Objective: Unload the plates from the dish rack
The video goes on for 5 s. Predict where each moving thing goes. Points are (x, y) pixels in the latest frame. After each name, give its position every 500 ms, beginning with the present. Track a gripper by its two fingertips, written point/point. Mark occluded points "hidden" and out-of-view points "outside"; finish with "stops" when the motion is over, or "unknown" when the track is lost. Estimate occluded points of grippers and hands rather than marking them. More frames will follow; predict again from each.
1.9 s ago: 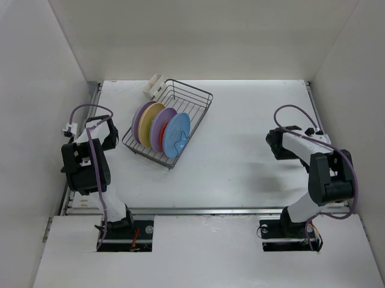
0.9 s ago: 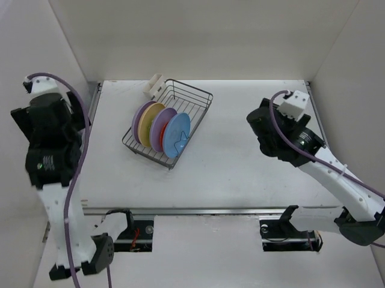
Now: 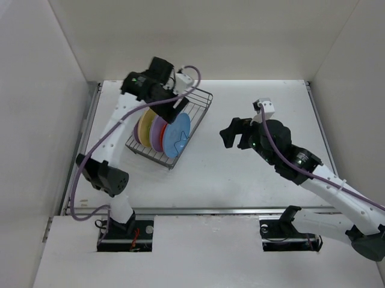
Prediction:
blue plate: (176, 135) (182, 136) (183, 137) (183, 137) (187, 139) (181, 137) (177, 136) (177, 136) (178, 132) (184, 127) (199, 154)
robot's left gripper: (160, 109)/(173, 120) (165, 115)/(174, 122) (162, 111)/(175, 121) (175, 113)/(190, 129) (174, 119)/(187, 133) (174, 105)/(191, 121) (175, 116)/(189, 133) (169, 116)/(180, 128) (171, 120)/(173, 121) (171, 101)/(173, 103) (189, 138)/(190, 140)
robot's right gripper: (221, 131)/(241, 128) (220, 135)/(238, 134) (220, 136)/(239, 134) (221, 138)/(239, 137) (228, 142)/(246, 141) (228, 143)/(246, 143) (229, 144)/(246, 144) (232, 146)/(249, 146) (233, 146)/(250, 146) (224, 143)/(242, 141) (212, 143)/(223, 140)

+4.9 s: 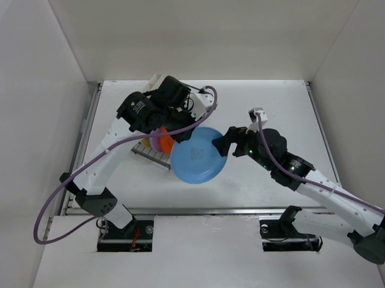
blue plate: (199, 155) (199, 152) (230, 137) (250, 143) (251, 147) stops
small orange plate: (170, 136) (170, 136) (170, 136) (170, 136) (170, 136) (170, 136) (172, 134) (185, 132) (204, 160) (216, 180) (219, 183)
robot's left gripper: (188, 135)/(189, 137) (189, 131)/(193, 136) (169, 109)/(190, 123) (167, 124)/(182, 134) (163, 123)/(176, 132) (164, 128)/(168, 131) (164, 125)/(166, 125) (169, 118)/(171, 119) (201, 158)/(202, 159) (209, 163)/(213, 169) (195, 139)/(207, 152)
robot's right gripper: (213, 140)/(231, 137) (217, 149)/(218, 149) (248, 146)/(249, 146) (263, 159)/(263, 160) (259, 149)/(267, 165) (260, 145)/(270, 160) (258, 143)/(271, 156) (257, 140)/(270, 153) (260, 141)/(272, 154) (265, 143)/(275, 157) (262, 145)/(273, 158)

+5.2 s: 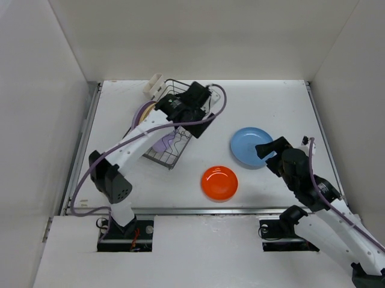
purple plate: (163, 130) (163, 130) (163, 130) (163, 130) (163, 130) (162, 123) (179, 115) (200, 144) (203, 143) (244, 129) (248, 136)
robot's left gripper: (180, 118)/(196, 131) (148, 114)/(155, 119) (148, 114)/(154, 118) (153, 115)/(164, 123) (152, 119)/(154, 120) (152, 111)/(153, 112) (162, 105)/(164, 107) (183, 127)/(184, 129) (182, 126)/(191, 134) (158, 109)/(180, 122) (155, 119)/(173, 131)
robot's right gripper: (257, 146)/(269, 158) (245, 148)/(258, 157) (246, 149)/(259, 157) (246, 149)/(259, 157) (250, 149)/(262, 158) (250, 150)/(262, 159) (244, 151)/(258, 156) (217, 141)/(231, 141) (221, 145)/(222, 145) (257, 142)/(258, 143) (269, 151)/(269, 152)

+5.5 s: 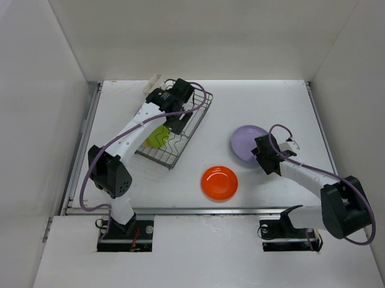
small green plate: (159, 131) (159, 131) (159, 131) (159, 131) (159, 131) (159, 131) (160, 130) (161, 126) (165, 121) (197, 143) (217, 178)
robot's left gripper: (155, 118)/(173, 130) (152, 118)/(170, 130) (152, 118)/(169, 131) (149, 122)/(164, 133) (150, 125)/(163, 133) (152, 127)/(155, 129) (155, 127)/(156, 128) (153, 123)/(154, 124) (156, 119)/(158, 120) (187, 138)/(188, 139) (209, 170)/(210, 171)
robot's right gripper: (257, 152)/(266, 165) (257, 146)/(266, 158) (254, 138)/(265, 148) (245, 142)/(257, 150) (244, 141)/(256, 149) (240, 143)/(253, 151) (236, 144)/(250, 150) (236, 146)/(250, 152) (240, 142)/(254, 150) (252, 133)/(266, 143) (262, 141)/(275, 152)

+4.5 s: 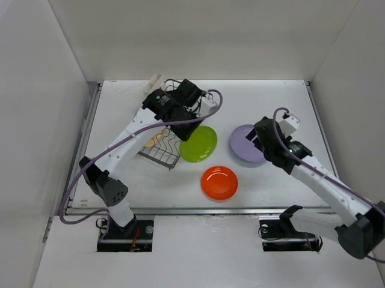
small green plate: (198, 143) (218, 179) (218, 182) stops
tan-yellow plate: (152, 125) (152, 125) (152, 125) (152, 125) (152, 125) (152, 125) (152, 125) (152, 123) (169, 116) (197, 148) (206, 137)
robot's left gripper: (187, 138)/(188, 139) (209, 170)/(210, 171) (202, 168)/(211, 178) (176, 122)/(193, 138) (145, 113)/(154, 118) (142, 114)/(147, 117) (141, 116)/(142, 116) (140, 114)/(142, 115) (149, 107)/(151, 108) (179, 133)/(180, 134) (172, 122)/(188, 136)
robot's right gripper: (252, 133)/(267, 143) (262, 141)/(275, 152) (261, 141)/(275, 153) (259, 144)/(273, 156) (254, 149)/(268, 159) (253, 149)/(268, 159) (253, 149)/(267, 159) (253, 149)/(267, 159) (239, 146)/(256, 151) (211, 146)/(224, 144) (222, 141)/(224, 141)

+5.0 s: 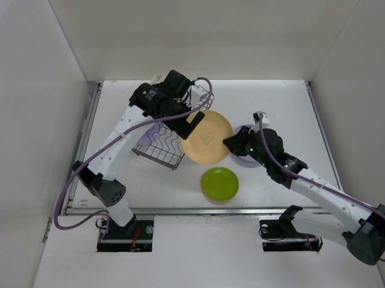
tan-yellow plate: (206, 137) (257, 127) (254, 140) (251, 142) (251, 142) (251, 142) (251, 142) (252, 142) (254, 140) (254, 140) (252, 142)
purple plate: (148, 124) (148, 124) (148, 124) (148, 124) (148, 124) (148, 124) (148, 119) (156, 110) (182, 141) (209, 123) (259, 119)
robot's left gripper: (170, 120)/(188, 135) (136, 107)/(161, 118) (125, 114)/(150, 124) (124, 113)/(149, 124) (130, 116)/(152, 128) (135, 115)/(153, 126) (139, 116)/(142, 117) (144, 110)/(148, 112) (169, 135)/(171, 138) (153, 116)/(173, 128) (123, 111)/(149, 118)
robot's right gripper: (224, 140)/(225, 140) (268, 138)/(270, 140) (263, 141)/(272, 153) (262, 138)/(272, 148) (251, 147)/(255, 149) (247, 147)/(251, 149) (243, 139)/(250, 143) (214, 131)/(231, 132) (193, 139)/(202, 136) (217, 135)/(219, 135) (264, 135)/(265, 136)

